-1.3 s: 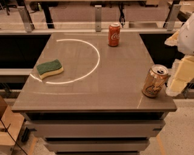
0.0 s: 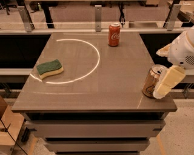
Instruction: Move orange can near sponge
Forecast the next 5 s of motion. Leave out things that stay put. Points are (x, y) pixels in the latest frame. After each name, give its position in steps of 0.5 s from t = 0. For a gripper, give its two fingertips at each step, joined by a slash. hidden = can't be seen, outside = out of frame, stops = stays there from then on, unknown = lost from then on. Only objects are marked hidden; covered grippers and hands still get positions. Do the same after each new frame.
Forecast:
orange can: (155, 81) (155, 80) (151, 78) (147, 74) (137, 68) (124, 61) (123, 62) (110, 60) (98, 59) (85, 59) (77, 60)
robot gripper: (156, 96)/(157, 53) (156, 90)/(156, 68) (153, 86)/(152, 71) (149, 82)/(147, 67) (139, 76)/(138, 62) (125, 69)/(125, 55) (125, 70)/(124, 56) (112, 67)/(111, 54) (99, 66)/(98, 53) (87, 65)/(86, 53) (78, 66)/(78, 54)

